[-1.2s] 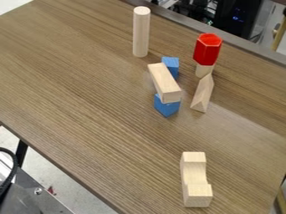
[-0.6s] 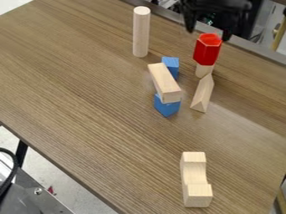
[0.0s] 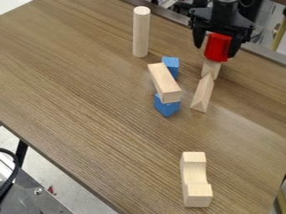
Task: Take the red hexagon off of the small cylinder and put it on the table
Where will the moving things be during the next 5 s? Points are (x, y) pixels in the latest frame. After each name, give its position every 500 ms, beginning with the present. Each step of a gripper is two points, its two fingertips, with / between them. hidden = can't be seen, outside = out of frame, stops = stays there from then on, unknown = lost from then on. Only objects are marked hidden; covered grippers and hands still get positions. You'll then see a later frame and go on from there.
red hexagonal block: (218, 46) (223, 44) (229, 43) (229, 43) (229, 43) (229, 43) (229, 43) (230, 43) (235, 46) (233, 49) (224, 47)
black robot gripper: (198, 48)/(230, 57) (199, 51)/(230, 60) (199, 55)/(231, 63) (200, 40)/(229, 48) (201, 34)/(230, 40) (204, 30)/(232, 35) (210, 29)/(237, 32) (221, 37)/(247, 42) (223, 50)/(248, 56) (221, 53)/(245, 58) (211, 53)/(239, 55)

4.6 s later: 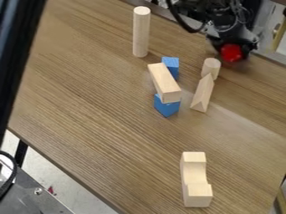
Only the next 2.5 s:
red hexagonal block: (232, 49) (222, 46) (202, 47) (166, 39) (138, 38) (121, 62)
small wooden cylinder: (211, 69) (207, 73) (204, 75) stops
wooden triangular prism: (203, 93) (201, 98) (199, 101) stops
black robot gripper: (220, 53)/(245, 59) (209, 53)/(238, 54) (187, 57)/(220, 52) (151, 52)/(184, 40) (122, 51)/(155, 36) (103, 72)/(135, 64)

